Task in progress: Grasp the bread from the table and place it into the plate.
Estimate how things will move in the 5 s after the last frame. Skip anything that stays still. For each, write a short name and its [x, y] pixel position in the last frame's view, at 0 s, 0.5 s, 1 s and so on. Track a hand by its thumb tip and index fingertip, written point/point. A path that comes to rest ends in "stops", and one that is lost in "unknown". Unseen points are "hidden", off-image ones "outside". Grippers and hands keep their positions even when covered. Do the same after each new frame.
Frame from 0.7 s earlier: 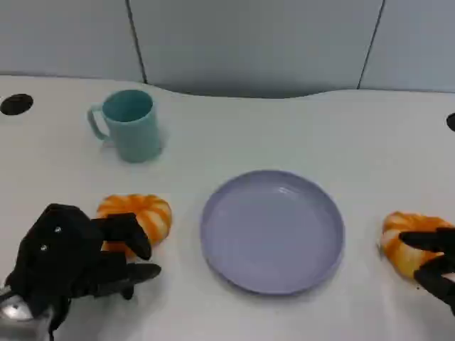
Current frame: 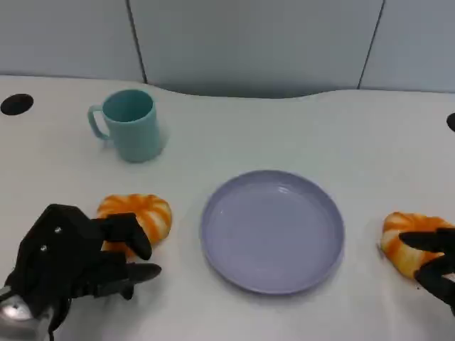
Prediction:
orange striped bread: [134, 225] [134, 225] [134, 225] [134, 225] [134, 225] [134, 225] [135, 222] [138, 214] [141, 209] [144, 198] [149, 165]
left robot hand: [159, 269]/[147, 257] [163, 263]/[154, 247] [166, 257]/[161, 237] [151, 250]/[166, 196] [140, 245]/[168, 172] [134, 252]/[162, 182] [129, 259]/[152, 195] [129, 250]/[146, 193] [132, 242]/[145, 188] [137, 229]/[144, 179] [141, 197]/[146, 151]
right robot hand: [415, 274]/[400, 237] [411, 276]/[397, 238] [407, 278]/[393, 239] [396, 276]/[383, 238] [391, 276]/[378, 238] [397, 275]/[384, 237] [407, 274]/[391, 235] [412, 271]/[396, 233] [413, 268]/[398, 230] stops

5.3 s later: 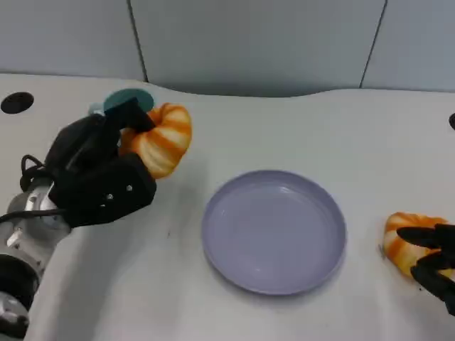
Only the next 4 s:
orange striped bread: [155, 141] [208, 153] [256, 168] [264, 202] [253, 220] [249, 232] stops
left robot hand: [142, 178]/[150, 129] [194, 191]/[204, 137] [231, 199]/[255, 151] [228, 216]/[273, 185] [217, 217]/[274, 182] [213, 214]/[274, 167] [196, 200]/[237, 124] [170, 209]/[181, 148] [161, 250]/[156, 224]
right robot hand: [412, 270]/[398, 232] [402, 269]/[388, 232] [397, 270]/[385, 232] [389, 271]/[376, 234] [388, 270]/[377, 233] [388, 269]/[377, 232] [389, 268]/[377, 231] [393, 267]/[381, 230] [404, 270]/[390, 232]

